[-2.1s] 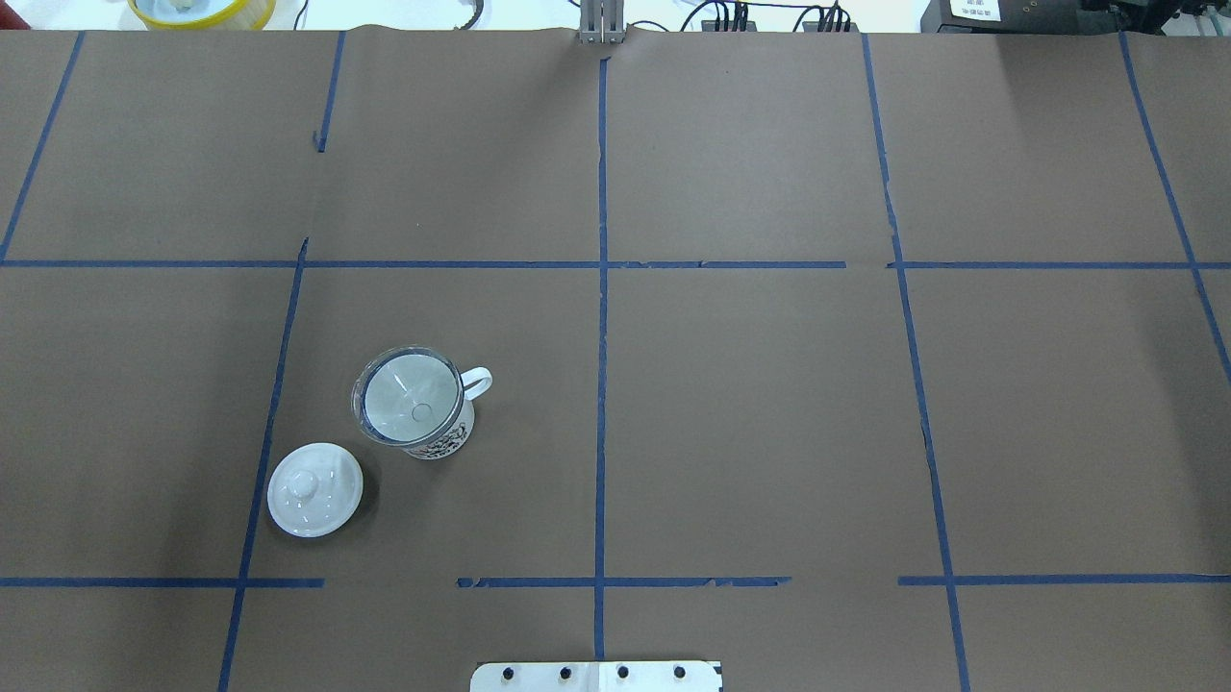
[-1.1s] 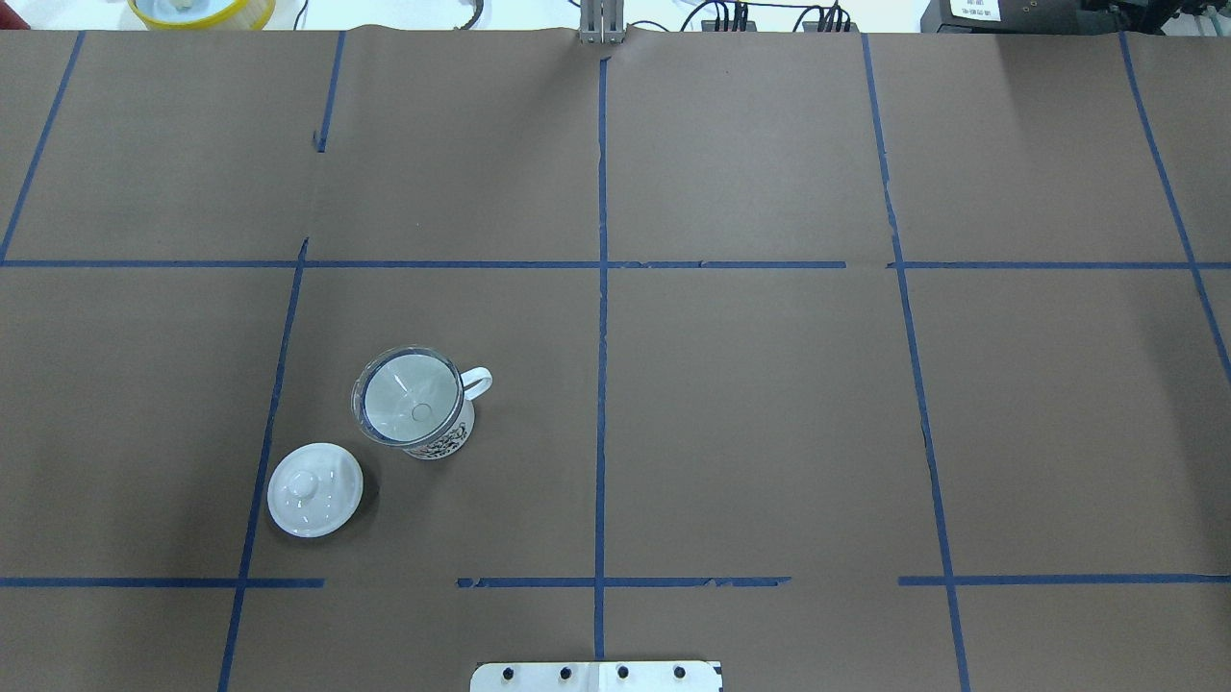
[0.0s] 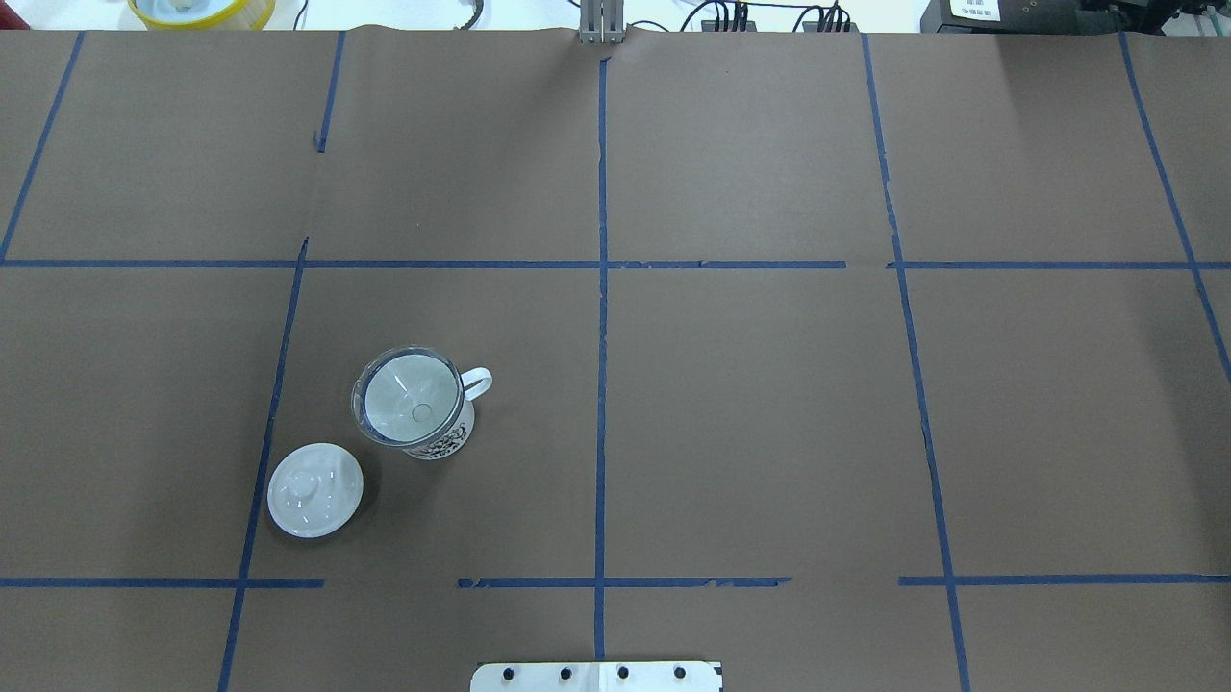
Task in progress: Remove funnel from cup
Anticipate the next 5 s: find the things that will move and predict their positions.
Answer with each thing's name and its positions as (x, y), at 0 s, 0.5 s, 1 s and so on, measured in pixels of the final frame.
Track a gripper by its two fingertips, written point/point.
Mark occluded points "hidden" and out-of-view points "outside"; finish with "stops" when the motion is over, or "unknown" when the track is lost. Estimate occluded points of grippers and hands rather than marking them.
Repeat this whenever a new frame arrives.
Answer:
clear glass funnel: (408, 398) (408, 398) (408, 398) (408, 398) (408, 398) (405, 398) (374, 361) (382, 254) (391, 153) (379, 127) (383, 159)
robot's left gripper: outside (173, 173)/(254, 159) (358, 266)/(439, 244) (424, 372)/(499, 357) (453, 383)/(481, 377) (458, 383)/(461, 382) (427, 364)/(431, 363) (422, 209)/(425, 207) (408, 89)/(409, 86) (373, 85)/(374, 83) (390, 134)/(391, 130)

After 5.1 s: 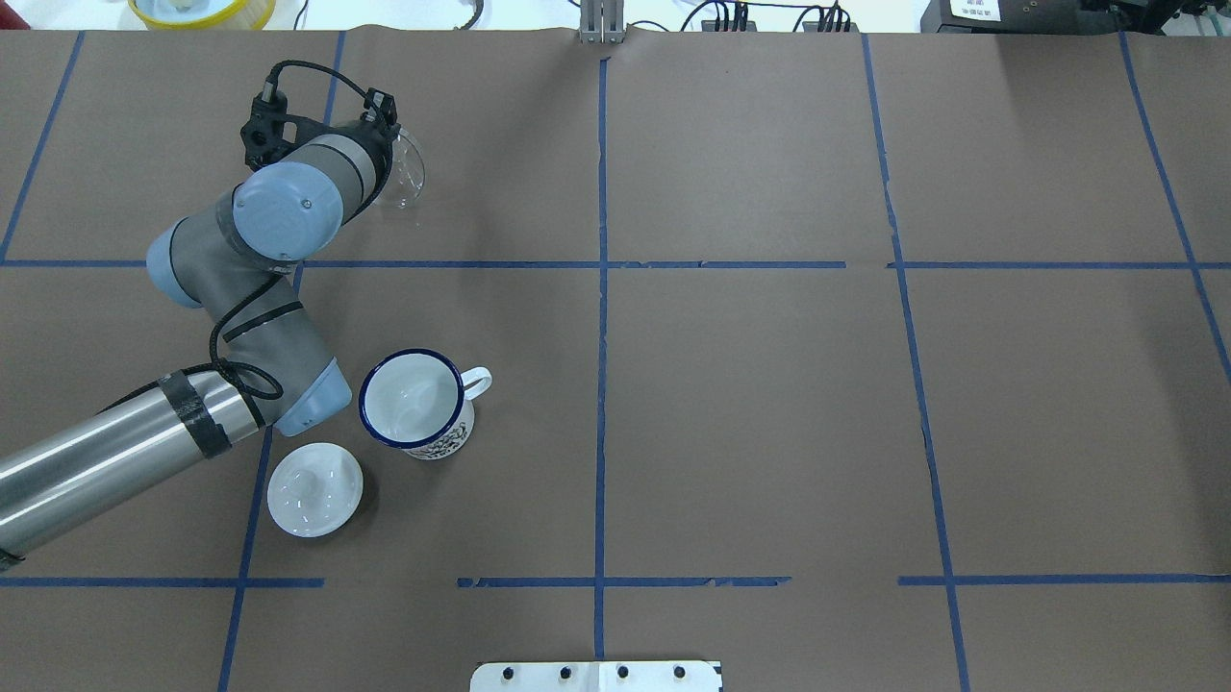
robot's left gripper: (391, 141)/(394, 130) (378, 147)/(403, 93) (272, 205)/(327, 169) (185, 315)/(251, 306) (162, 429)/(236, 425) (226, 435)/(303, 431) (265, 465)/(341, 460) (270, 475)/(343, 471) (272, 482)/(344, 478) (278, 487)/(340, 484) (284, 487)/(327, 484)

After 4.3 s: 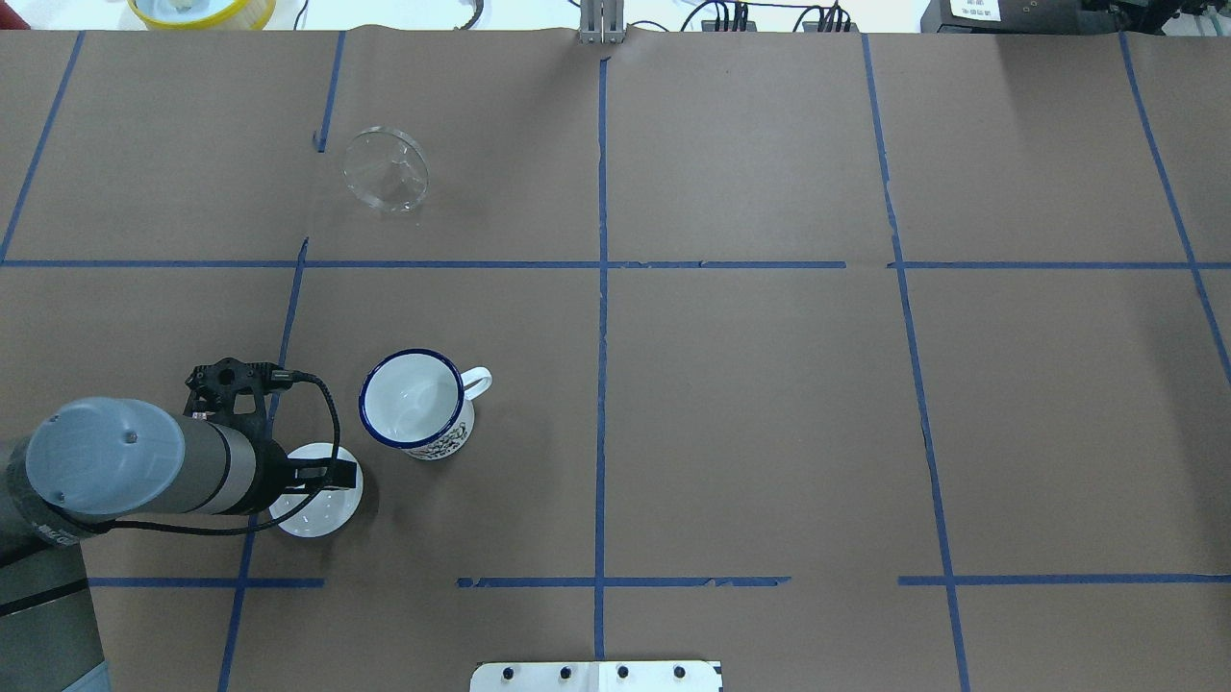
white lid with knob: (315, 488) (315, 487) (314, 486) (314, 484) (314, 481) (296, 464) (337, 428) (381, 418) (393, 406) (397, 392) (402, 379)
robot's left gripper: (275, 485)/(343, 482) (288, 487)/(330, 485) (285, 484)/(323, 482) (290, 481)/(319, 479) (289, 473)/(319, 471) (267, 458)/(300, 456) (308, 419)/(344, 415) (373, 407)/(408, 405) (379, 383)/(413, 382) (369, 362)/(402, 361) (378, 369)/(411, 368)

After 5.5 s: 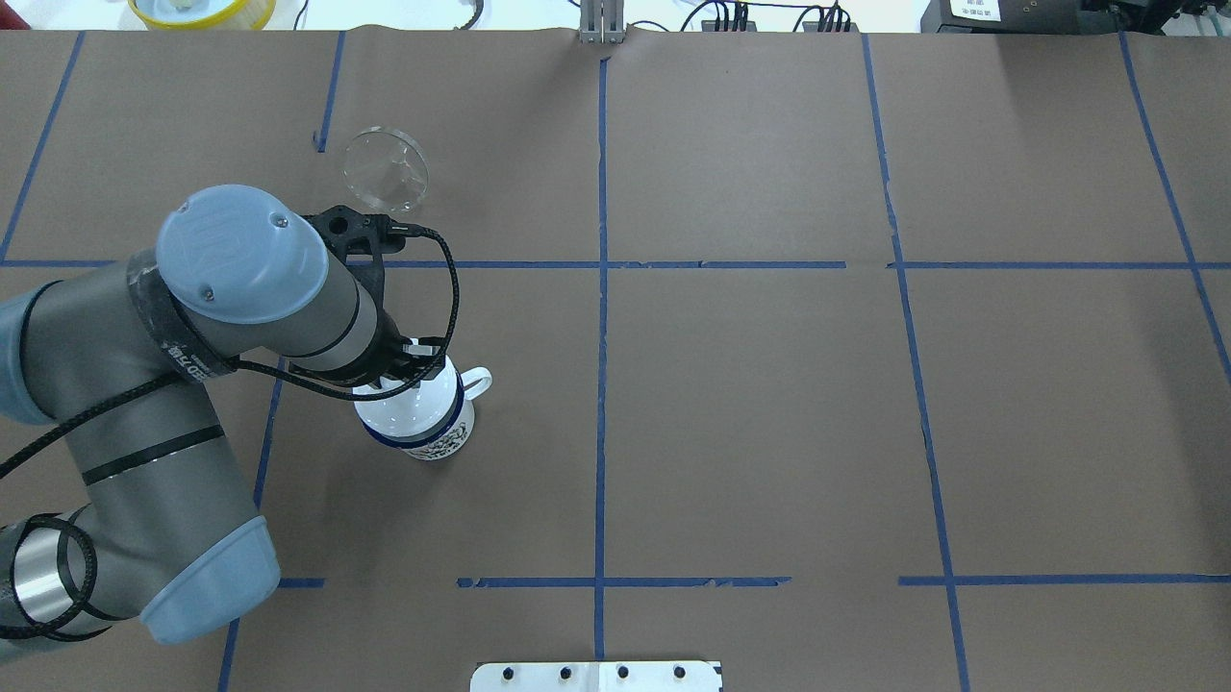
robot's left gripper: (381, 378)/(414, 378) (381, 380)/(413, 379) (382, 380)/(414, 379) (384, 379)/(416, 378) (384, 379)/(416, 379) (385, 383)/(419, 382) (358, 384)/(442, 383) (284, 321)/(371, 325) (31, 227)/(115, 238) outside outside

